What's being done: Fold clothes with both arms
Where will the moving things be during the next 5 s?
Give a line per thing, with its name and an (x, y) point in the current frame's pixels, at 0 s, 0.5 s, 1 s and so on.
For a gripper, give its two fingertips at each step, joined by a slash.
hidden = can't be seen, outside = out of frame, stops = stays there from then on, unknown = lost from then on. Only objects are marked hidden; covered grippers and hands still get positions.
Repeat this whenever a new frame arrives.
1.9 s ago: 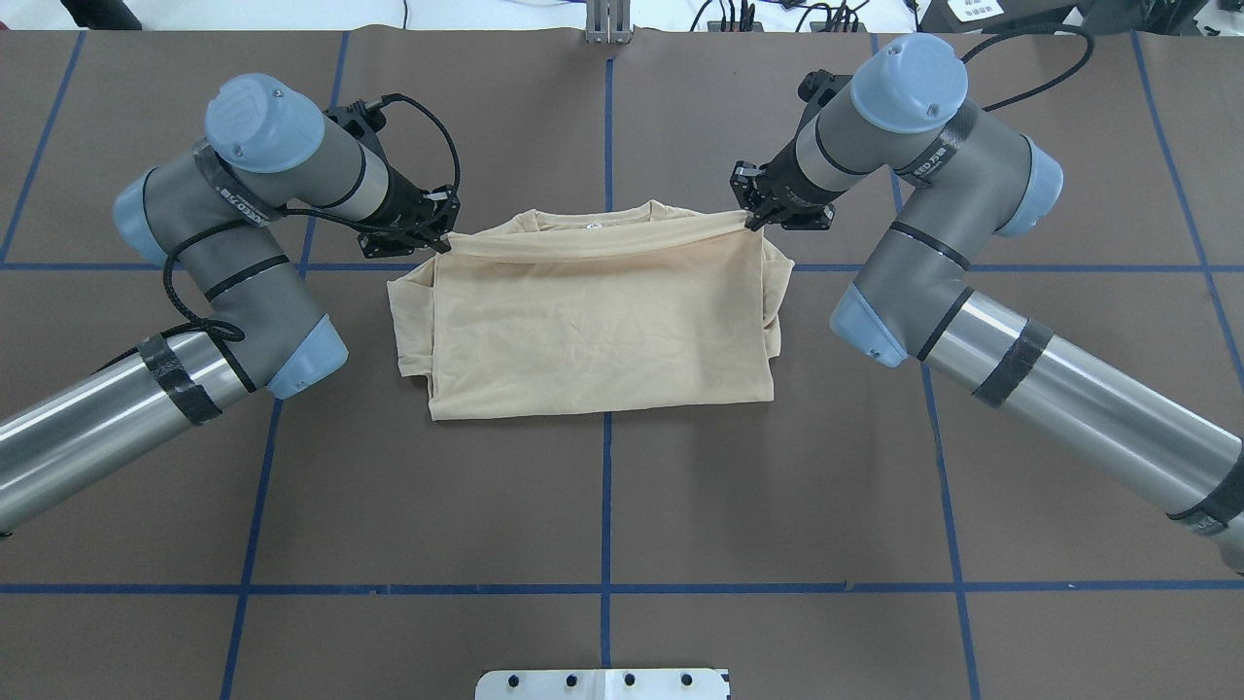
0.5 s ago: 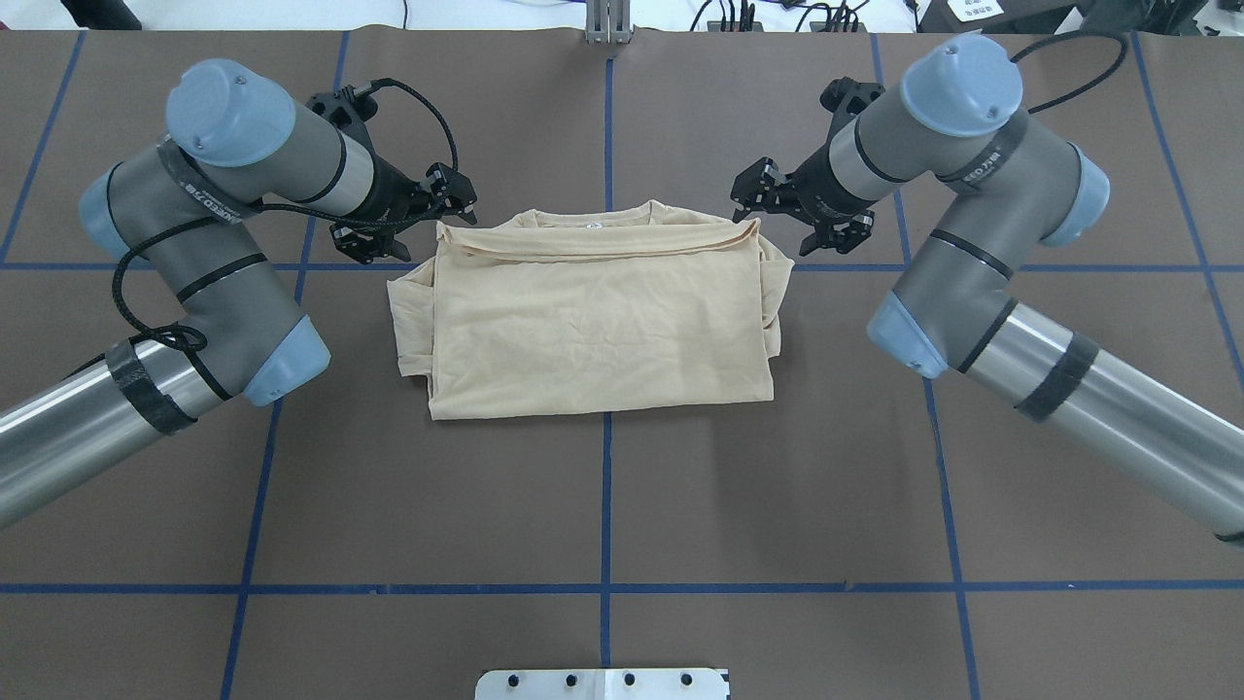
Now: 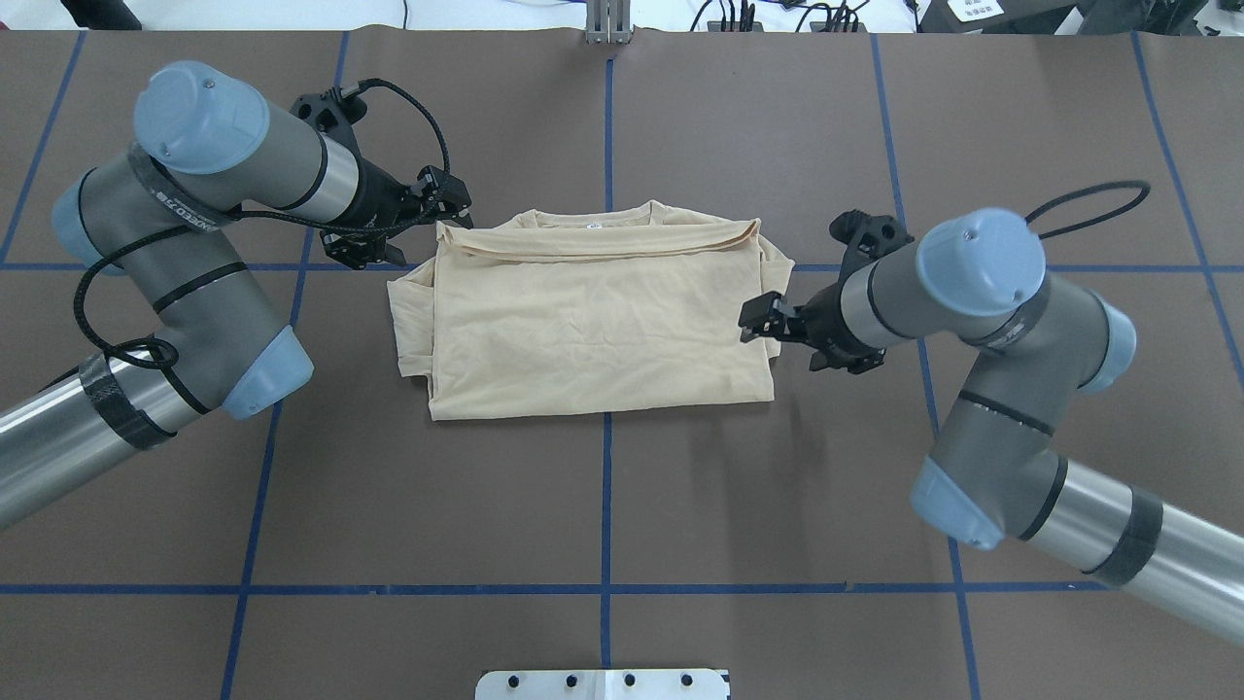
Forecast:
cream t-shirt: (595, 315) (595, 315) (595, 315) (595, 315) (595, 315) (595, 315) (595, 318) (622, 359) (692, 438) (712, 475) (732, 513)
robot's right gripper: (747, 331)/(811, 357) (726, 396)/(790, 421) (736, 398)/(777, 414) (757, 393)/(764, 396) (758, 395)/(759, 395) (755, 396)/(756, 397) (752, 404)/(753, 404) (775, 487)/(776, 488) (845, 613)/(846, 613) outside (830, 695)/outside

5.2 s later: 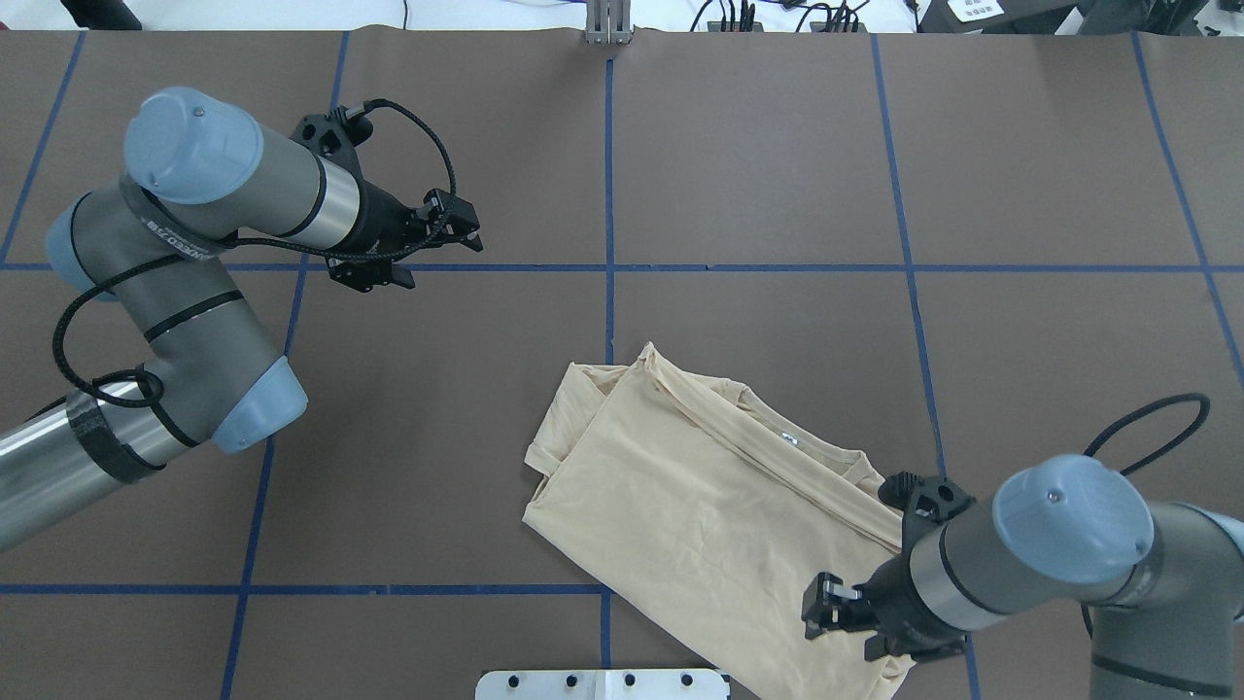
cream t-shirt: (739, 525) (739, 525) (739, 525) (739, 525) (739, 525) (739, 525) (739, 525) (740, 525) (744, 523) (719, 500) (675, 456)
robot's left gripper: (415, 283)/(478, 249) (473, 407)/(540, 366) (514, 521)/(580, 481) (508, 541)/(571, 503) (511, 538)/(566, 505) (516, 535)/(562, 509) (520, 533)/(558, 511) (533, 522)/(546, 514) (546, 487)/(547, 486) (531, 412)/(533, 411) (515, 323)/(517, 322)
robot's right gripper: (813, 634)/(859, 650) (800, 459)/(874, 487) (805, 396)/(877, 418) (802, 388)/(874, 410) (802, 387)/(874, 409) (802, 387)/(874, 409) (804, 386)/(875, 409) (805, 386)/(876, 409) (810, 379)/(881, 402) (816, 372)/(887, 396) (820, 367)/(891, 392)

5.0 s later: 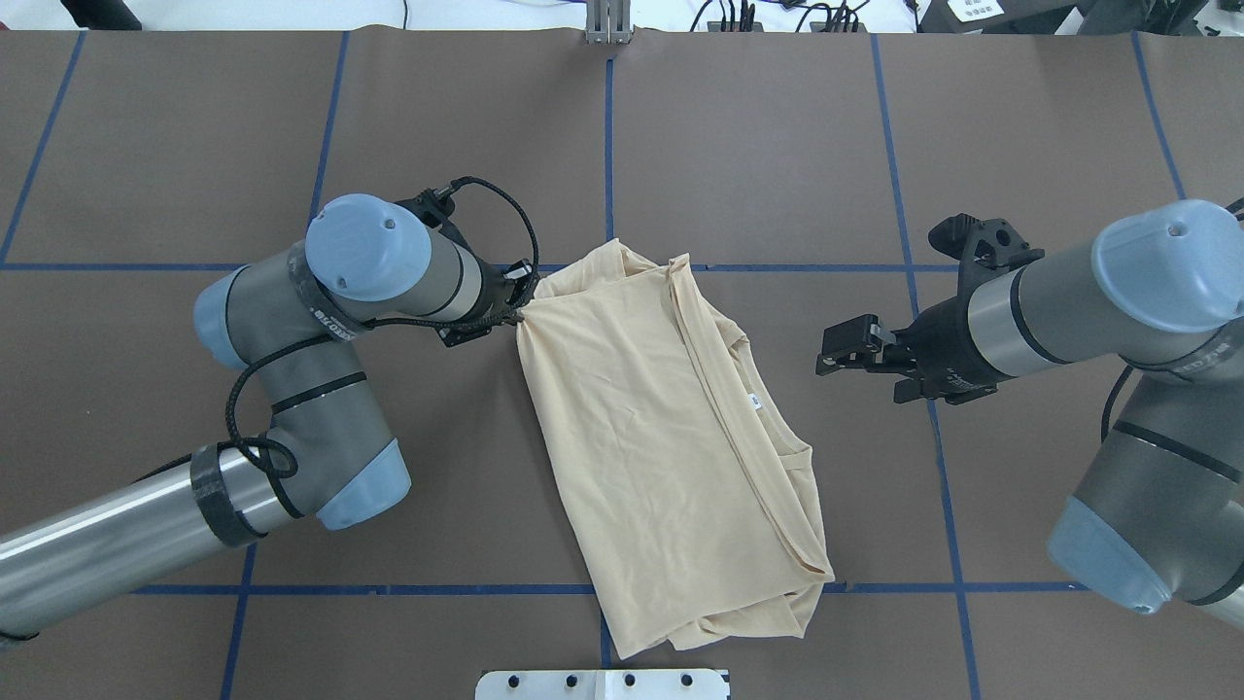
cream t-shirt: (673, 453) (631, 407) (618, 389) stops
robot's left gripper: (514, 318)/(516, 317) (514, 248)/(516, 247) (505, 226)/(518, 218) (439, 243)/(497, 209) (381, 263)/(447, 234) (359, 276)/(427, 249) stops
robot's right gripper: (820, 367)/(891, 392) (821, 367)/(893, 392) (818, 367)/(889, 392) (796, 371)/(869, 393) (700, 433)/(779, 429) (680, 494)/(753, 470) (680, 511)/(750, 485) (693, 521)/(763, 496) (705, 515)/(775, 491) (742, 491)/(813, 470) (729, 468)/(802, 446)

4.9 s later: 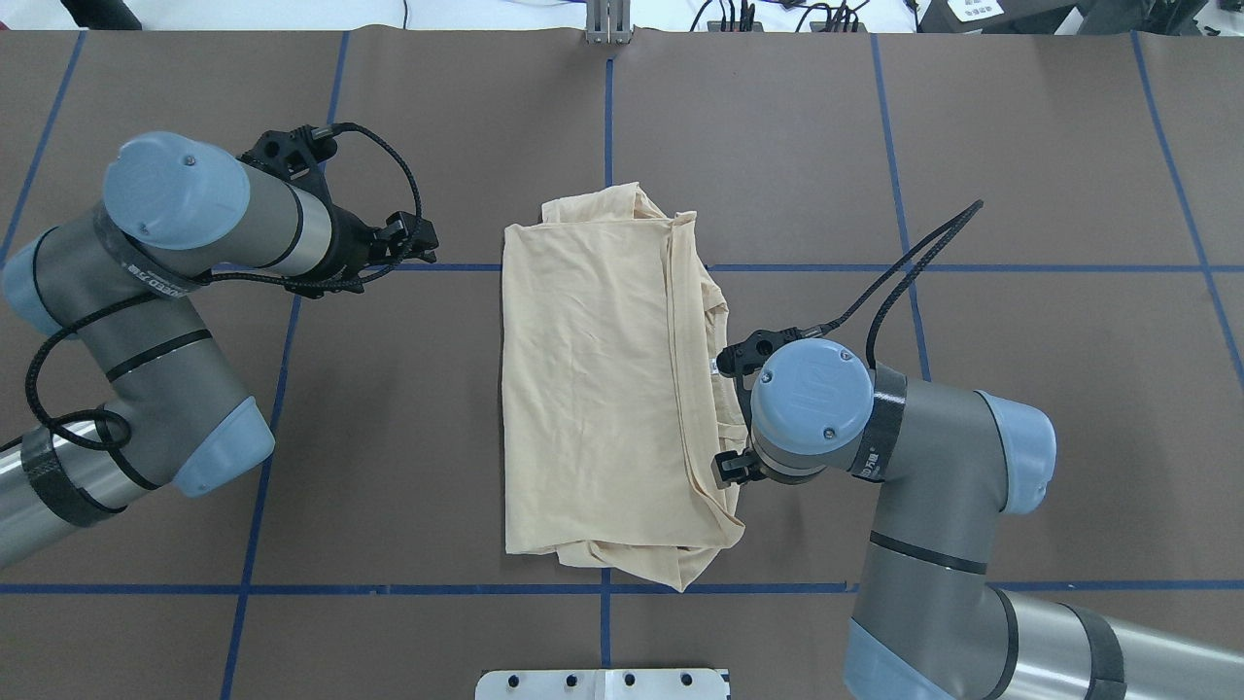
robot's right gripper: (742, 475)/(816, 452) (685, 459)/(755, 435) (669, 495)/(734, 469) (686, 494)/(715, 482) (695, 489)/(709, 483) (704, 483)/(704, 483) (740, 484)/(740, 484) (774, 492)/(778, 491) (731, 446)/(786, 427) (701, 370)/(769, 346) (675, 303)/(739, 281)

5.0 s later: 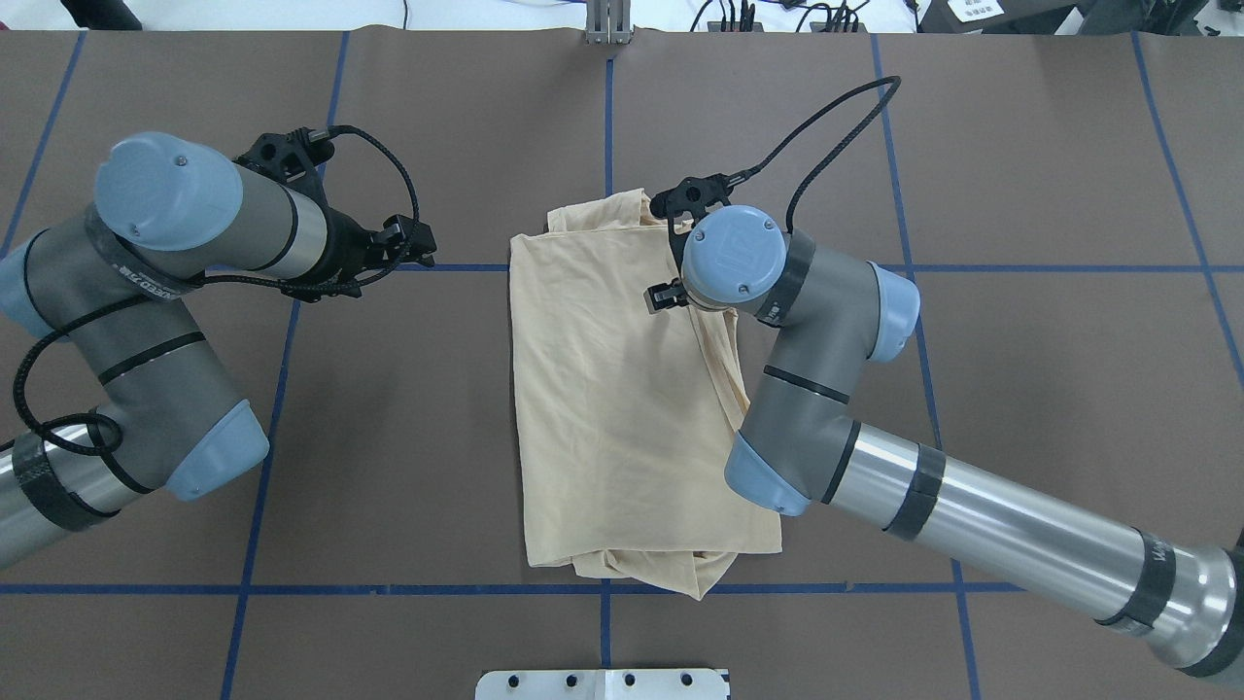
robot's left gripper: (360, 287)/(427, 260) (359, 288)/(425, 262) (359, 289)/(426, 262) (359, 289)/(426, 262) (362, 291)/(429, 264) (372, 297)/(439, 270) (457, 404)/(520, 369) (512, 501)/(572, 464) (518, 538)/(579, 503) (519, 547)/(580, 514) (530, 545)/(581, 517)
robot's right gripper: (674, 301)/(737, 279) (675, 288)/(737, 267) (712, 276)/(775, 255) (749, 265)/(812, 243) (761, 263)/(824, 241) (748, 299)/(817, 279) (750, 319)/(828, 320) (744, 337)/(824, 344) stops

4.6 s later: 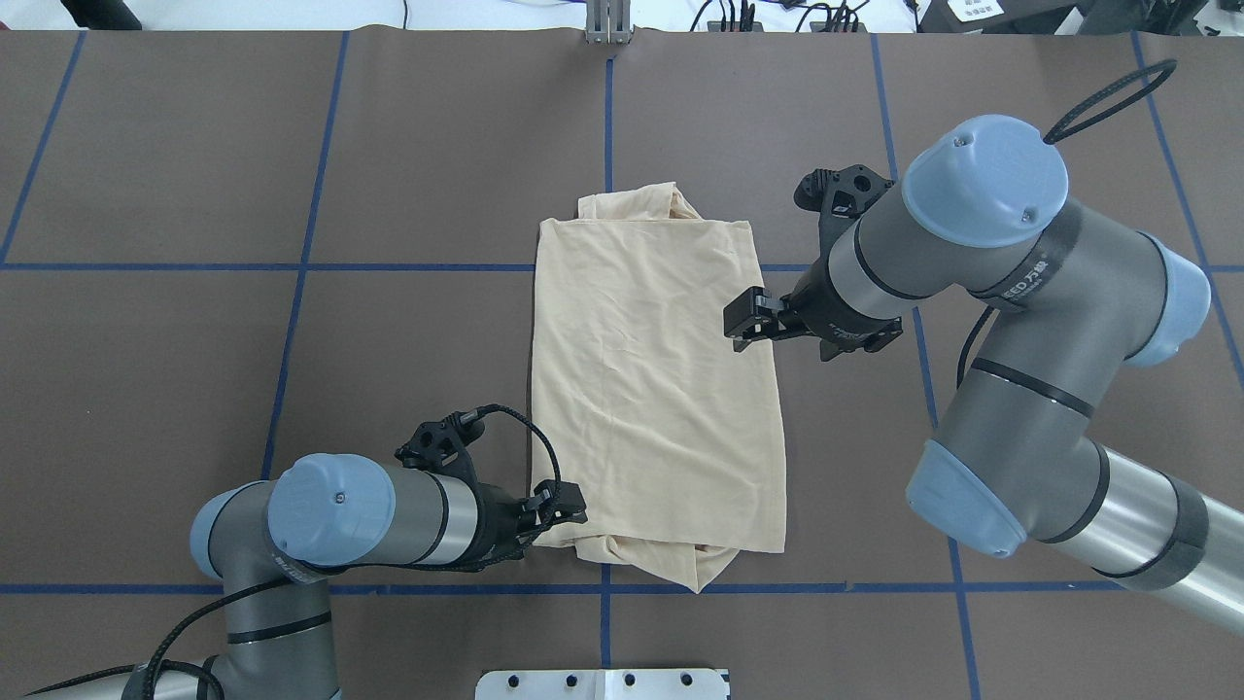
robot's left gripper: (522, 547)/(581, 514) (532, 544)/(580, 518) (535, 543)/(578, 519) (546, 538)/(571, 524) (559, 529)/(561, 528) stops
robot's right gripper: (738, 344)/(818, 352) (739, 344)/(819, 352) (740, 345)/(819, 353) (741, 345)/(820, 353) (734, 359)/(814, 369) (701, 421)/(779, 448) (687, 497)/(759, 536) (695, 516)/(764, 554) (693, 517)/(762, 554) (700, 524)/(744, 548) (702, 526)/(745, 549)

